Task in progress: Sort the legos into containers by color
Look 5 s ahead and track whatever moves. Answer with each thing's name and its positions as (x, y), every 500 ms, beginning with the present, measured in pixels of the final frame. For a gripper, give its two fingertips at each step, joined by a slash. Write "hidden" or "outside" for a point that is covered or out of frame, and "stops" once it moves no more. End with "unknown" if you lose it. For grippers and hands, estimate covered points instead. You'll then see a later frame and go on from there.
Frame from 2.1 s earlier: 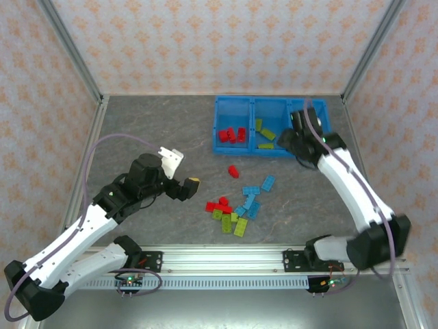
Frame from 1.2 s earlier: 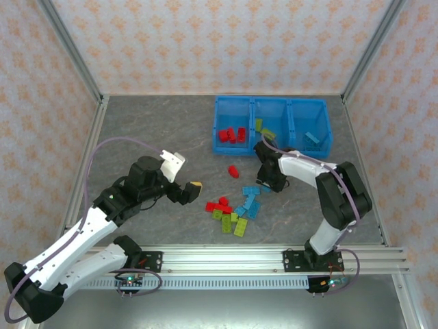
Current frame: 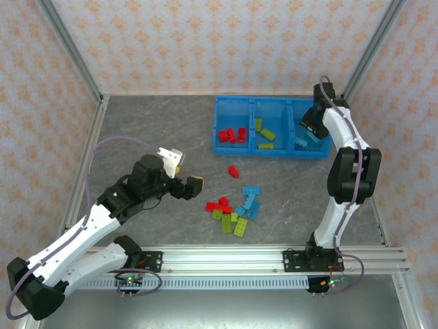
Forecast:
rounded red brick: (233, 171) (233, 171) hidden hidden hidden hidden (239, 139) stops
robot's left gripper: (180, 170)/(201, 179) (203, 172)/(226, 172) (226, 172)/(243, 170) (228, 173)/(236, 172) (227, 171)/(232, 170) (236, 122)/(241, 122) (230, 123)/(238, 123) (211, 115)/(220, 116) (179, 163)/(191, 170) (177, 172)/(196, 189) (186, 179)/(201, 198)
robot's right gripper: (306, 126)/(316, 133) (284, 132)/(297, 142) (276, 157)/(294, 168) (276, 158)/(294, 169) (276, 162)/(295, 174) (276, 162)/(295, 174) (278, 164)/(297, 176) (274, 168)/(292, 179) (246, 186)/(271, 191) (241, 191)/(260, 192) (246, 176)/(260, 177)

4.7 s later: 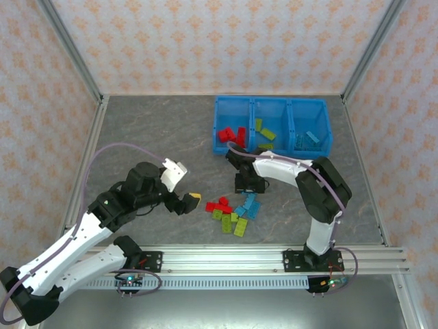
long blue brick: (250, 191) hidden hidden (305, 131) hidden (302, 132) stops
small round red brick: (224, 201) (224, 201) (224, 201) (224, 201) (224, 201) hidden hidden hidden hidden (242, 129) (242, 129)
robot's left gripper: (182, 177)/(199, 195) (188, 180)/(204, 199) (185, 178)/(203, 194) (182, 180)/(204, 188) (204, 191)/(223, 197) (216, 194)/(229, 199) (218, 199)/(225, 203) (227, 147)/(235, 150) (231, 128)/(239, 130) (217, 119)/(232, 123) (191, 160)/(208, 183)
robot's right gripper: (242, 191)/(256, 191) (263, 152)/(277, 156) (309, 122)/(318, 132) (306, 119)/(320, 136) (274, 158)/(292, 173) (271, 170)/(290, 184) (271, 170)/(290, 184) (263, 164)/(282, 177) (260, 163)/(279, 176) (258, 173)/(278, 184) (244, 195)/(261, 200)

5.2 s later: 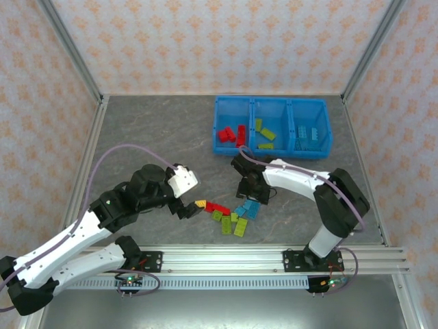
long blue brick: (249, 201) (249, 201) (271, 159) (311, 134) (310, 143) hidden hidden hidden hidden hidden hidden
square red brick: (209, 206) (209, 206) (209, 206) hidden (209, 206) hidden hidden hidden hidden hidden (221, 200)
long red brick: (222, 209) (222, 209) (222, 209) (222, 209) (222, 209) (222, 209) (226, 209) (230, 208) (232, 207) (233, 205) (235, 199)
robot's left gripper: (191, 174)/(204, 200) (196, 182)/(207, 208) (206, 179)/(219, 204) (200, 176)/(217, 197) (191, 181)/(213, 190) (190, 201)/(212, 203) (197, 205)/(211, 207) (207, 200)/(220, 202) (214, 196)/(229, 199) (215, 193)/(229, 197) (213, 185)/(231, 188)
robot's right gripper: (244, 197)/(259, 201) (248, 196)/(254, 197) (275, 146)/(280, 148) (314, 121)/(319, 124) (309, 125)/(321, 132) (270, 170)/(284, 178) (268, 168)/(283, 176) (270, 170)/(285, 178) stops

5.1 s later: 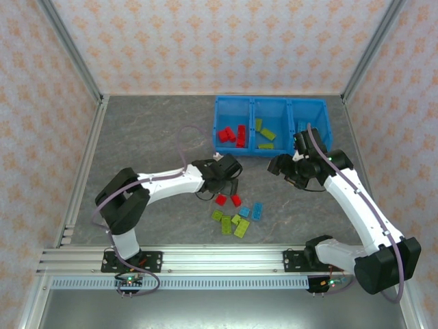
square red brick: (221, 199) (220, 201) hidden hidden (237, 128) stops
long red brick: (235, 199) (235, 198) (237, 197) (237, 197) (237, 197) (237, 197) (237, 197) (237, 183) (237, 150) (236, 122) (237, 118)
robot's left gripper: (213, 183)/(231, 187) (215, 189)/(231, 196) (218, 195)/(227, 200) (226, 172)/(233, 175) (233, 105)/(241, 107) (227, 114)/(238, 117) (173, 143)/(194, 158) (169, 180)/(186, 202) (166, 174)/(188, 190) (166, 175)/(191, 181) (177, 189)/(200, 195)
robot's right gripper: (272, 170)/(286, 179) (272, 170)/(287, 179) (272, 170)/(288, 179) (259, 173)/(274, 181) (262, 167)/(277, 177) (265, 168)/(280, 177) (234, 188)/(252, 190) (234, 193)/(238, 193) (244, 130)/(247, 130) (232, 111)/(240, 112) (246, 114)/(261, 117)

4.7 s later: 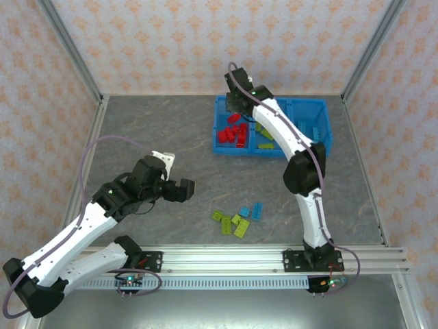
robot's left gripper: (167, 178)/(191, 184) (188, 200)/(208, 207) (204, 213)/(216, 219) (209, 215)/(219, 220) (214, 206)/(228, 213) (219, 200)/(230, 206) (220, 200)/(226, 203) (269, 118)/(276, 121) (266, 131)/(277, 136) (225, 126)/(239, 132) (187, 169)/(206, 190)
robot's right gripper: (232, 104)/(241, 105) (268, 138)/(288, 142) (269, 149)/(294, 155) (268, 148)/(294, 154) (269, 149)/(295, 155) (272, 149)/(298, 156) (265, 155)/(290, 161) (268, 162)/(291, 171) (278, 163)/(302, 174) (272, 174)/(293, 183) (248, 203)/(267, 211)

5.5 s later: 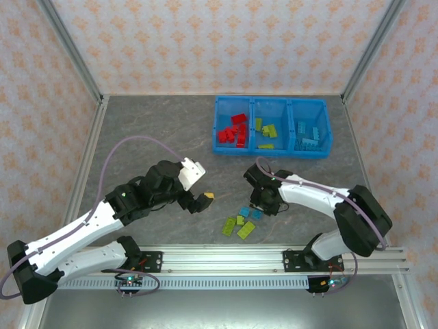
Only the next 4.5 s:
long blue brick: (258, 212) (283, 170) (307, 137) (304, 127) stops
robot's left gripper: (194, 172)/(211, 194) (211, 182)/(222, 208) (208, 176)/(224, 199) (206, 184)/(228, 198) (227, 207)/(244, 218) (223, 220)/(234, 228) (222, 226)/(231, 233) (230, 181)/(237, 184) (270, 140)/(276, 143) (266, 128)/(276, 132)
robot's right gripper: (256, 206)/(263, 209) (290, 159)/(295, 163) (308, 131)/(315, 136) (305, 121)/(317, 133) (287, 166)/(303, 178) (284, 168)/(301, 179) (284, 168)/(301, 179) (266, 175)/(281, 186) (278, 170)/(292, 183) (284, 172)/(298, 185)

